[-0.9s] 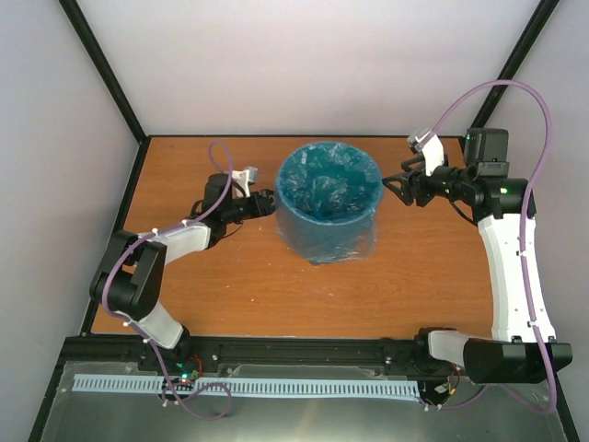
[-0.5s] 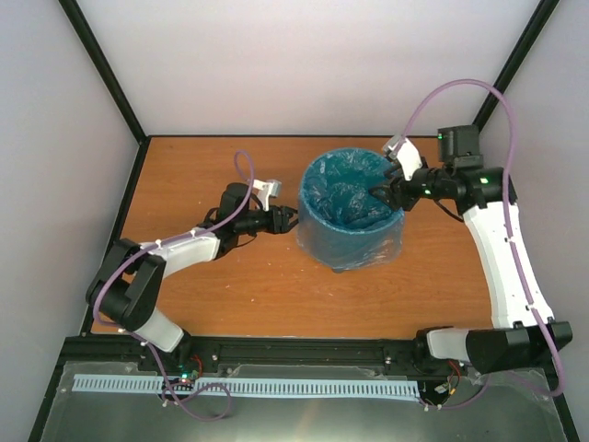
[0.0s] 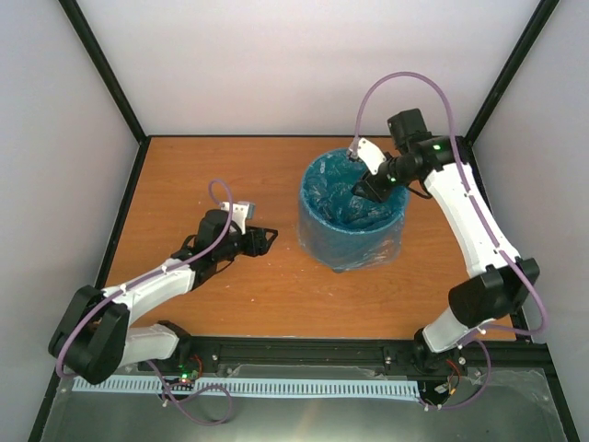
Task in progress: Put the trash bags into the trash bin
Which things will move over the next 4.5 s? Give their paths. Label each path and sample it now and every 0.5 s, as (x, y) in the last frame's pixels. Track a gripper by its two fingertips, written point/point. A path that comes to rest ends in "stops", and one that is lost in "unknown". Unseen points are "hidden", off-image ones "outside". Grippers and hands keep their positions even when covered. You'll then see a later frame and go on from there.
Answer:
robot's left gripper: (259, 230)/(277, 232) (255, 230)/(273, 233) (254, 228)/(272, 231) (253, 228)/(272, 230) (254, 228)/(272, 231) (254, 229)/(272, 231) (254, 229)/(272, 232) (253, 230)/(273, 232) (238, 199)/(268, 201) (204, 186)/(241, 191)
robot's right gripper: (353, 193)/(360, 183) (344, 212)/(351, 203) (344, 239)/(351, 230) (344, 247)/(351, 238) (344, 239)/(352, 230) (340, 223)/(348, 214) (330, 201)/(340, 190) (383, 163)/(407, 153) (419, 183)/(461, 181) (429, 195)/(472, 197)

